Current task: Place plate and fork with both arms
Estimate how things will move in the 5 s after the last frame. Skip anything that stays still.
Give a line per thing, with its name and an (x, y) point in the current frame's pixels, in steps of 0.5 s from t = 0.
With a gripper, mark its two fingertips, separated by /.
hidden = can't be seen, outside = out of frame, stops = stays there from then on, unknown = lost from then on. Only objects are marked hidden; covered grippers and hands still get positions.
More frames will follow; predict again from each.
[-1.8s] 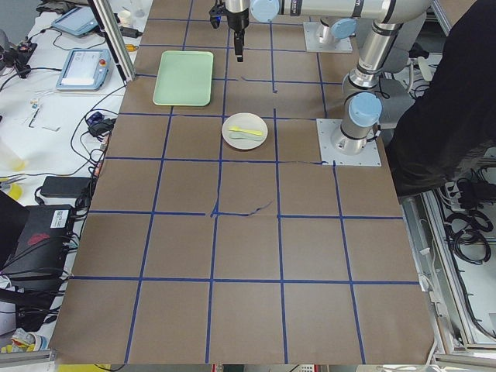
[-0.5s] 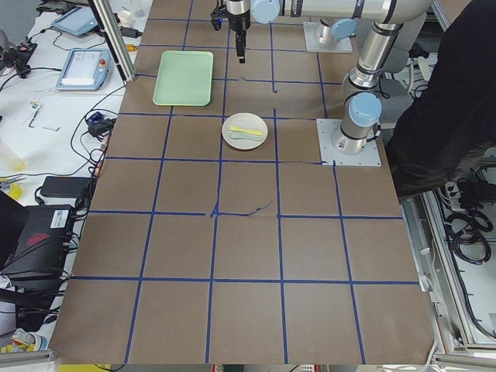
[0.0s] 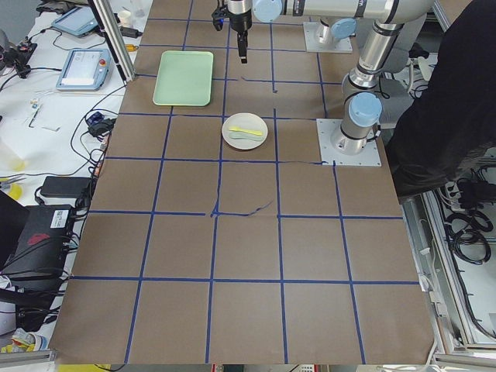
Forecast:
white round plate: (245, 131) (245, 131) (245, 131) (245, 131) (245, 131) (245, 131) (245, 131) (245, 131) (245, 131) (241, 127) (228, 114)
robot's left gripper: (244, 63)/(244, 49) (245, 63)/(245, 49) (244, 65)/(244, 50) (242, 71)/(242, 57) (239, 97)/(236, 81) (241, 140)/(241, 122) (244, 157)/(244, 140) (246, 160)/(246, 145) (246, 154)/(246, 151) (241, 147)/(241, 146) (235, 140)/(235, 139)

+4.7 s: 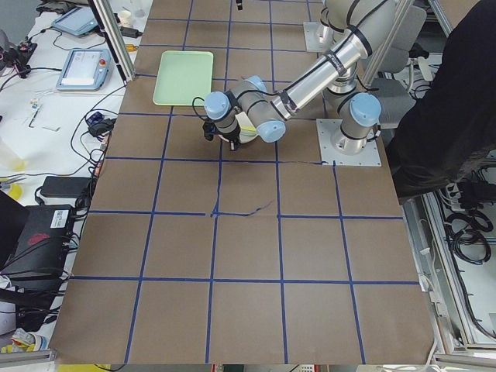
white round plate: (239, 126) (222, 109) (206, 92) (189, 75) stops
robot's left gripper: (239, 144)/(239, 143) (229, 135)/(229, 134) (202, 107)/(201, 106) (189, 90)/(189, 89) (190, 89)/(190, 88) (190, 89)/(189, 86) (186, 90)/(184, 75) (195, 108)/(197, 91) (203, 118)/(206, 100) stops
robot's right gripper: (239, 10)/outside (239, 10)/outside (238, 10)/outside (238, 12)/(237, 1) (238, 13)/(236, 2) (236, 14)/(235, 2) (222, 17)/(222, 6) (203, 29)/(203, 19) (192, 55)/(192, 48) (192, 68)/(191, 61) (192, 73)/(192, 67)

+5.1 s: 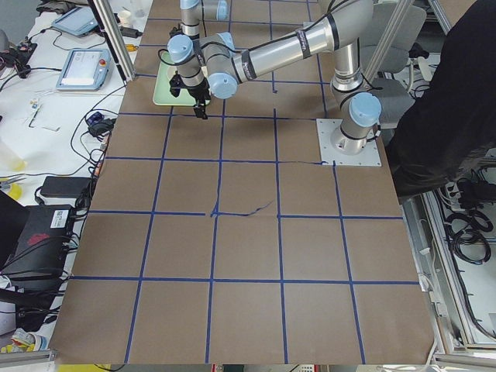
robot's left gripper: (206, 119)/(209, 101) (206, 119)/(209, 102) (206, 119)/(209, 102) (206, 119)/(209, 102) (206, 119)/(208, 101) (207, 118)/(210, 100) (208, 116)/(211, 98) (208, 114)/(211, 97) (210, 99)/(212, 82) (225, 81)/(223, 66) (234, 72)/(230, 58)
robot's right gripper: (192, 74)/(192, 67) (192, 76)/(192, 70) (191, 76)/(191, 71) (190, 73)/(191, 70) (187, 64)/(188, 62) (185, 54)/(185, 52) (191, 59)/(191, 57) (193, 57)/(193, 53) (202, 35)/(203, 24) (221, 12)/(221, 0) (230, 12)/(230, 0)

